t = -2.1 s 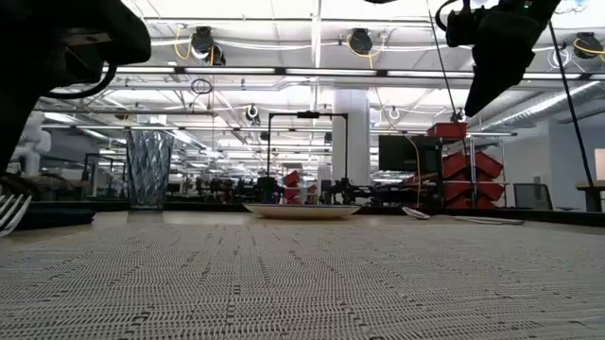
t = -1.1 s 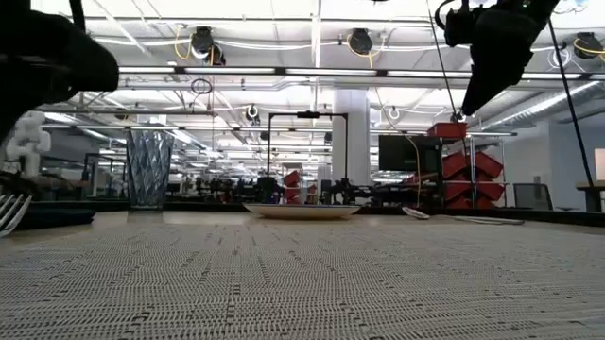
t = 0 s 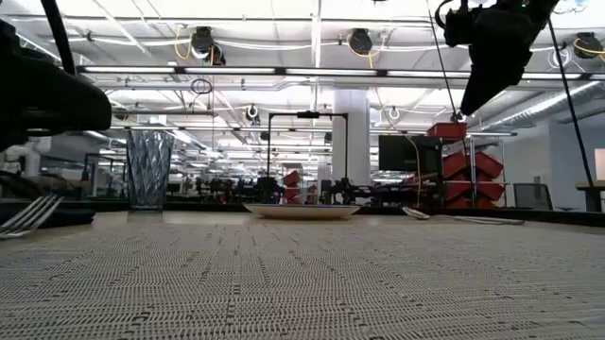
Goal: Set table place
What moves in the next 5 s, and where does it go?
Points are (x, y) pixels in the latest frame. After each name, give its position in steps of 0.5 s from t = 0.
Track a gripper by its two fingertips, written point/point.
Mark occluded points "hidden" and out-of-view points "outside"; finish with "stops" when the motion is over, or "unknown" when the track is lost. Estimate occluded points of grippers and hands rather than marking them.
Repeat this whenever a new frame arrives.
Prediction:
silver fork: (25, 219) hidden hidden hidden hidden (23, 205) (27, 204) stops
left gripper: outside (0, 167)/(9, 161) outside outside outside outside outside outside outside (108, 10)/(128, 0) (220, 89)/(238, 65)
right gripper: (462, 114)/(467, 116) (460, 114)/(465, 116) (458, 117)/(463, 119) (458, 117)/(463, 119) (458, 117)/(463, 119) (458, 117)/(463, 119) (458, 117)/(463, 119) (458, 117)/(463, 119) (445, 93)/(451, 95) (388, 42)/(397, 55) (419, 170)/(431, 172)

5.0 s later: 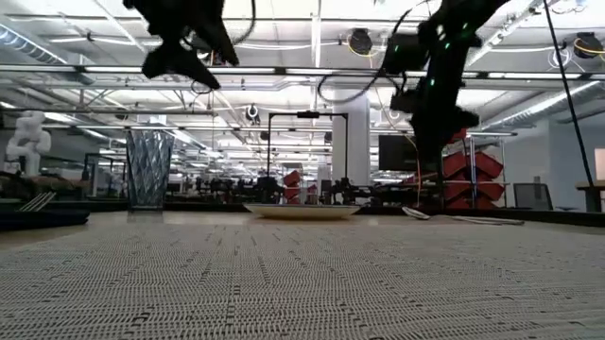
left gripper: (220, 89)/(238, 65) (221, 111)/(240, 90) stops
right gripper: (419, 170)/(431, 172) (441, 205)/(456, 206) (459, 214)/(468, 215) (478, 196)/(485, 196) (494, 205)/(501, 206) (482, 222)/(489, 224) (484, 219)/(491, 220) (480, 214)/(489, 215) (462, 204)/(481, 211) (472, 215)/(484, 218) (485, 223)/(492, 224)

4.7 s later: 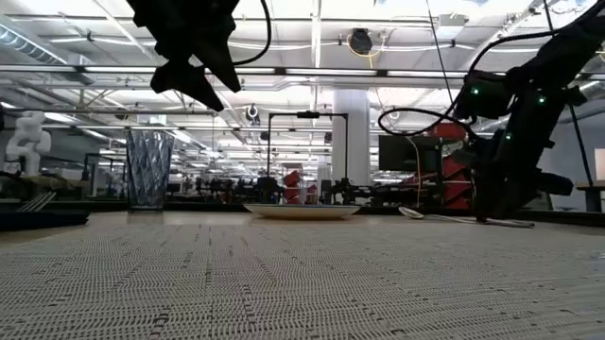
silver table knife: (488, 222) (496, 223) (520, 229) (491, 236) stops
silver spoon: (433, 216) (433, 216) (433, 216) (433, 216) (433, 216) (433, 216) (433, 216) (435, 217) (446, 204) (471, 191) (503, 210)
right gripper: (478, 221)/(486, 222) (489, 224)/(495, 225) (519, 220)/(527, 221) (515, 193)/(524, 194) (476, 183)/(484, 186) (437, 179)/(455, 184) (426, 197)/(449, 199) (436, 219)/(451, 219) (448, 206)/(455, 206) (475, 194)/(484, 194) (517, 218)/(528, 219)

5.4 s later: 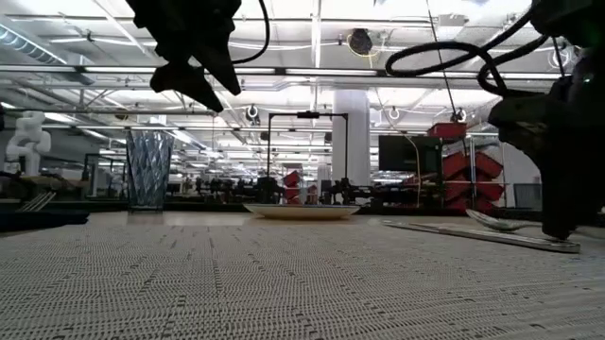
silver table knife: (487, 236) (487, 236) (487, 236) (487, 236) (487, 237) (505, 238) (511, 239) (510, 239) (511, 239) (520, 239) (538, 238)
silver spoon: (529, 226) (524, 228) (524, 228) (524, 228) (523, 229) (521, 229) (521, 229) (521, 229) (522, 229) (531, 228) (544, 227)
right gripper: (550, 237)/(563, 239) (522, 219)/(546, 220) (452, 182)/(468, 196) (456, 224)/(474, 230) (457, 232)/(466, 233) (519, 234)/(531, 236) (501, 218)/(512, 220) (440, 207)/(448, 209) (415, 223)/(423, 225) (430, 233)/(439, 234) (452, 225)/(461, 226)

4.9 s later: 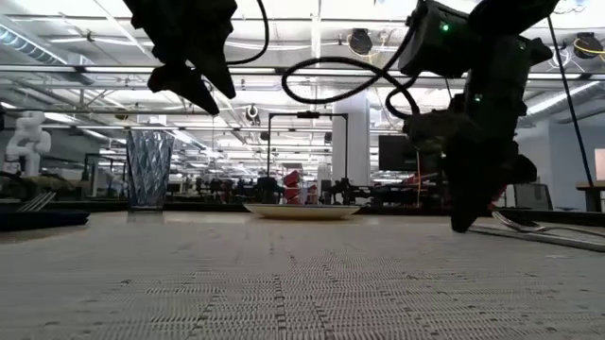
silver table knife: (535, 238) (551, 239) (551, 239) (545, 239) (538, 239) (533, 238) stops
silver spoon: (543, 228) (549, 227) (549, 227) (541, 227) (533, 228) stops
blue and white patterned plate: (302, 211) (302, 211) (302, 211) (302, 211) (302, 211) (302, 211) (302, 211) (302, 211) (302, 211) (302, 211) (319, 211)
left gripper: (218, 114)/(235, 98) (216, 116)/(233, 100) (216, 128)/(233, 115) (213, 142)/(229, 131) (210, 156)/(225, 146) (209, 159)/(225, 149) (226, 154)/(243, 142) (238, 169)/(261, 157) (242, 194)/(266, 180) (244, 207)/(267, 190) (268, 213)/(283, 196)
right gripper: (455, 231)/(463, 232) (442, 199)/(451, 201) (539, 214)/(549, 215) (525, 221)/(535, 222) (510, 228)/(522, 229) (494, 220)/(504, 221) (467, 185)/(475, 187) (458, 159)/(465, 161) (474, 165)/(482, 166) (493, 170)/(501, 171) (500, 172)/(507, 173)

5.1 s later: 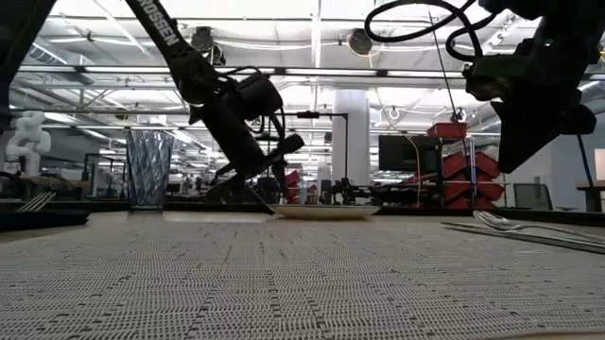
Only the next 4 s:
silver spoon: (530, 227) (530, 227) (530, 227) (527, 227) (524, 228) (517, 229) stops
blue and white patterned plate: (323, 211) (365, 210) (371, 206) (339, 208) (308, 209) (276, 210) (267, 210) (259, 214) (253, 227)
left gripper: (273, 214)/(286, 196) (305, 203)/(311, 199) (310, 192)/(314, 187) (265, 183)/(270, 177) (221, 174)/(226, 167) (184, 172)/(191, 164) (172, 172)/(179, 165) (153, 178)/(160, 171) (140, 187)/(148, 180)
right gripper: (500, 172)/(508, 174) (503, 172)/(511, 173) (516, 168)/(523, 170) (514, 163)/(521, 165) (512, 159)/(519, 161) (508, 155)/(516, 157) (507, 154)/(514, 156) stops

